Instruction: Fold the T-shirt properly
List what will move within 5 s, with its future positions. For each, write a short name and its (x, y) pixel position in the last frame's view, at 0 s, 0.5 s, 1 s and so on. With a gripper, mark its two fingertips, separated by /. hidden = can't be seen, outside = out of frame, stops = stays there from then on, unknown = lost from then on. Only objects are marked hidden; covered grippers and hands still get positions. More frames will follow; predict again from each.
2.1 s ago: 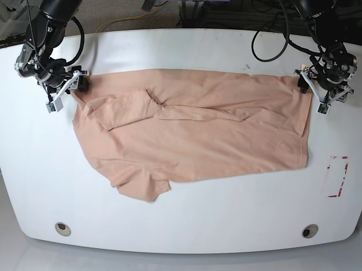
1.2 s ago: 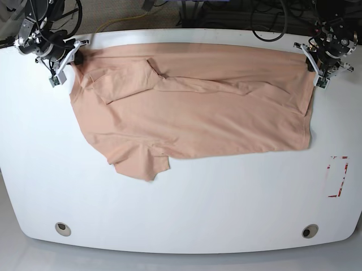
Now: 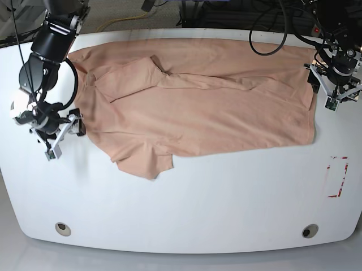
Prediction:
peach T-shirt: (189, 101) (189, 101) (189, 101) (190, 101) (190, 101) (191, 102) (194, 104) (197, 107) (202, 99) (202, 92) (199, 88)
robot's left gripper: (338, 100)/(318, 92) (338, 100)/(318, 92) (338, 100)/(318, 92) (340, 113)/(319, 107) (331, 134)/(304, 133) (317, 141)/(292, 141) (304, 146)/(303, 146) (316, 151)/(315, 151) (322, 137)/(322, 137) (326, 107)/(326, 107) (328, 97)/(310, 88)
robot's right gripper: (82, 136)/(63, 139) (103, 150)/(86, 152) (135, 153)/(118, 157) (127, 155)/(125, 156) (128, 154)/(126, 155) (127, 154)/(125, 154) (127, 155)/(126, 155) (117, 163)/(117, 163) (93, 143)/(93, 143) (94, 99)/(94, 99) (100, 76)/(78, 85)

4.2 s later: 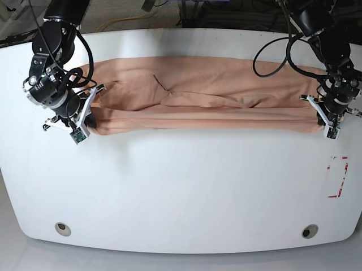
peach T-shirt: (204, 94) (201, 91) (198, 87) (195, 84) (193, 96) (190, 108) (190, 110) (190, 110) (181, 111) (166, 113) (156, 112)
robot's left gripper: (324, 130)/(323, 130) (325, 96)/(323, 96) (331, 108)/(311, 98) (312, 106)/(294, 95) (311, 106)/(294, 97) (318, 132)/(296, 124) (320, 106)/(300, 105) (310, 113)/(291, 115) (288, 123)/(286, 122) (232, 127)/(230, 125) (181, 127)/(179, 125)
robot's right gripper: (91, 127)/(90, 128) (96, 88)/(93, 89) (94, 83)/(73, 91) (119, 101)/(106, 107) (109, 114)/(98, 117) (99, 123)/(89, 125) (100, 120)/(90, 122) (101, 120)/(91, 122) stops

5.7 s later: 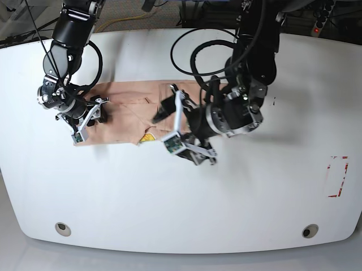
peach T-shirt: (152, 111) (152, 111) (152, 111) (153, 111) (144, 111) (147, 115) (164, 119) (165, 119) (168, 123) (171, 122) (171, 122)
robot's left gripper: (170, 152)/(155, 127) (245, 134)/(227, 117) (242, 121)/(225, 105) (240, 121)/(223, 106) (238, 123)/(221, 110) (220, 128)/(202, 117) (211, 127)/(193, 116) (211, 127)/(193, 116) (209, 128)/(192, 118) (254, 147)/(234, 138) (288, 140)/(268, 132)
robot's right gripper: (104, 121)/(93, 123) (86, 138)/(61, 140) (71, 126)/(55, 117) (99, 127)/(87, 121) (83, 125)/(82, 125) (105, 130)/(102, 131) (153, 130)/(150, 131) (173, 128)/(156, 137) (195, 126)/(173, 143) (177, 131)/(154, 149) (172, 98)/(151, 117)

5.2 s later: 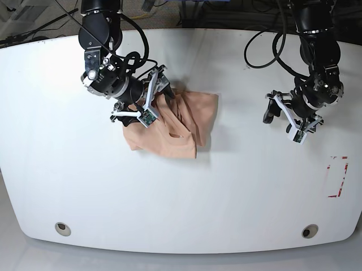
peach T-shirt: (171, 122) (182, 122) (200, 127) (200, 127) (200, 127) (200, 127) (200, 128) (200, 127) (200, 125) (196, 126) (195, 129)
robot's left gripper: (287, 135)/(268, 127) (283, 134)/(264, 126) (283, 131)/(264, 123) (287, 131)/(267, 123) (285, 123)/(266, 115) (285, 122)/(266, 113) (285, 121)/(266, 113) (283, 110)/(264, 102) (258, 125)/(238, 110) (217, 141)/(200, 124) (223, 159)/(206, 144)
robot's right gripper: (170, 101)/(149, 118) (179, 110)/(175, 113) (210, 119)/(191, 141) (231, 102)/(216, 126) (213, 107)/(202, 123) (207, 114)/(194, 128) (217, 130)/(215, 132) (237, 154)/(236, 156) (230, 149)/(216, 161) (171, 148)/(162, 152) (162, 150)/(152, 153)

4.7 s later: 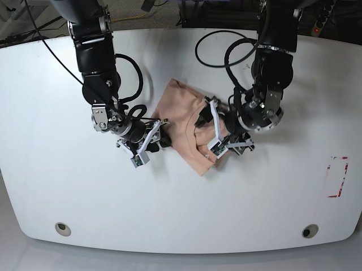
peach T-shirt: (194, 126) (195, 131) (197, 135) (200, 137) (209, 132) (214, 129) (213, 129) (219, 127) (228, 123) (228, 123) (225, 126)
robot's left gripper: (216, 148)/(199, 131) (235, 174)/(217, 157) (232, 147)/(214, 129) (201, 125)/(185, 109) (241, 136)/(225, 121) (261, 158)/(242, 142) (230, 143)/(207, 131) (238, 131)/(215, 119) (259, 125)/(235, 110) (262, 122)/(237, 110) (258, 113)/(233, 101)
robot's right gripper: (166, 147)/(157, 150) (158, 153)/(148, 157) (168, 136)/(158, 143) (163, 137)/(154, 141) (175, 121)/(166, 127) (189, 126)/(179, 133) (162, 132)/(152, 138) (152, 132)/(142, 137) (186, 149)/(170, 159) (209, 142)/(194, 150) (206, 146)/(205, 146)

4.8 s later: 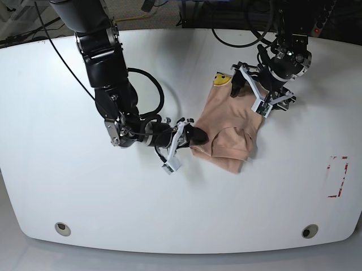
peach T-shirt: (228, 123) (223, 130) (215, 136) (207, 142) (204, 144) (205, 144) (205, 138) (205, 137) (205, 139) (247, 135) (324, 121)
robot's left gripper: (259, 114)/(235, 102) (258, 114)/(233, 101) (246, 112)/(222, 98) (245, 129)/(220, 114) (234, 150)/(208, 135) (234, 142)/(210, 129) (223, 126)/(201, 112) (232, 152)/(207, 139) (207, 154)/(182, 147) (244, 155)/(220, 147) (338, 129)/(315, 119)
robot's right gripper: (204, 142)/(198, 145) (201, 157)/(201, 157) (183, 163)/(183, 163) (181, 170)/(166, 172) (174, 155)/(161, 162) (191, 155)/(179, 160) (178, 170)/(165, 173) (166, 173)/(153, 178) (150, 162)/(137, 165) (141, 162)/(128, 165) (139, 148)/(126, 152)

